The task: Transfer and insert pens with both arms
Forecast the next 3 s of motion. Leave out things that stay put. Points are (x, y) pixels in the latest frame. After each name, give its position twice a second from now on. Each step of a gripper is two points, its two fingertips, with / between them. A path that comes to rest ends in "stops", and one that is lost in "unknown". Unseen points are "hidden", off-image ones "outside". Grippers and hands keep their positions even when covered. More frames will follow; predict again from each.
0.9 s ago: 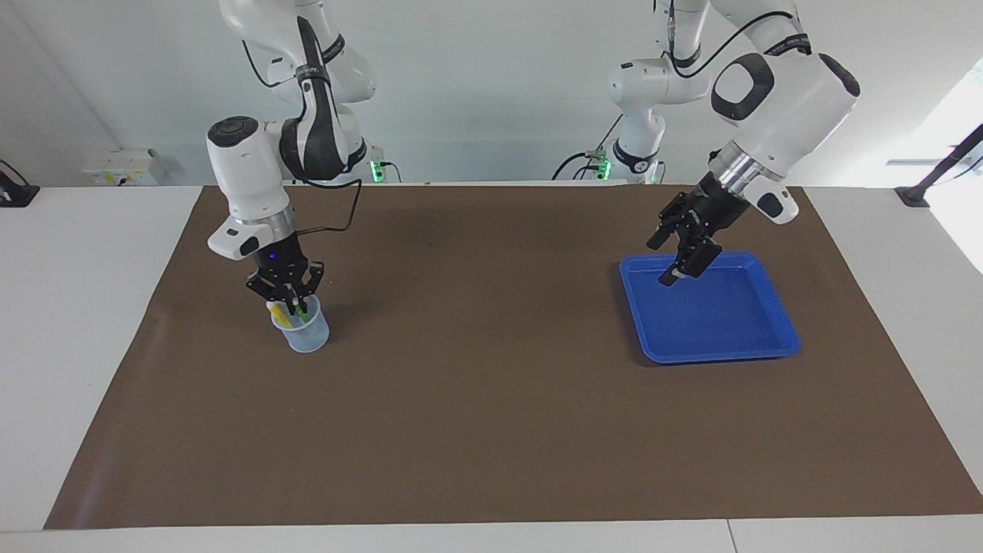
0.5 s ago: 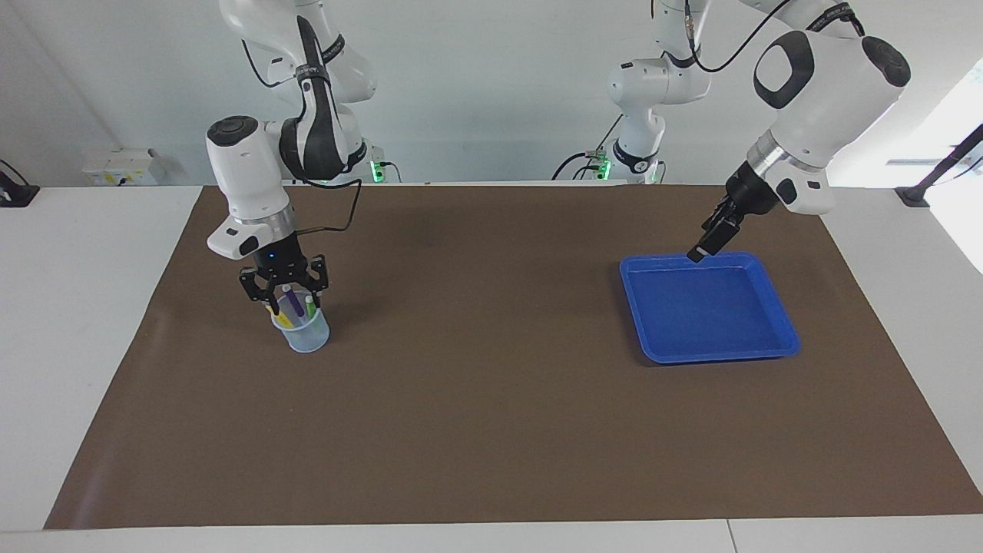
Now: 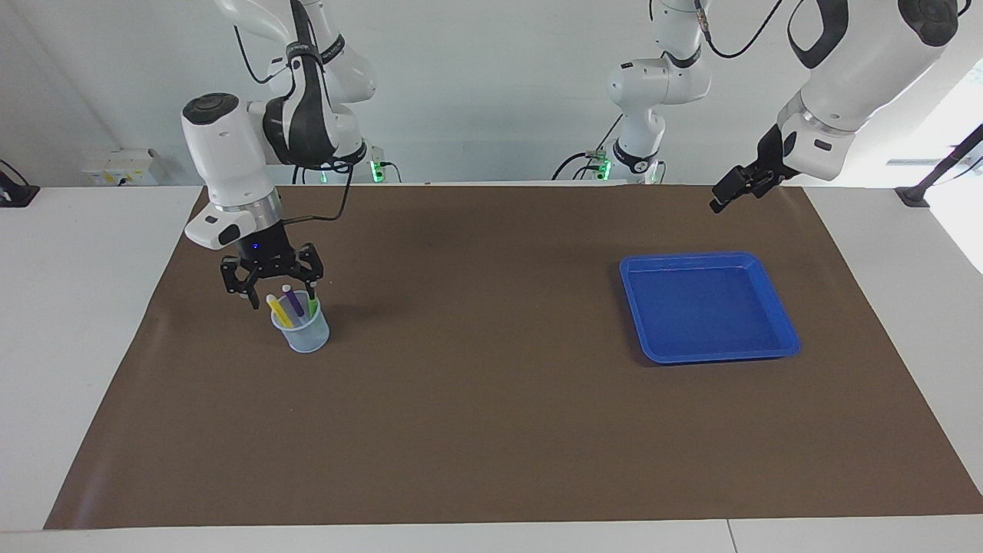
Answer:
robot's left gripper: (714, 210)/(751, 196) (713, 202)/(765, 197) (711, 202)/(764, 200) (725, 190)/(779, 194) stops
robot's right gripper: (260, 307)/(311, 298) (236, 268)/(291, 264) (215, 233)/(272, 235) (207, 226)/(264, 230) (203, 213)/(259, 219) stops

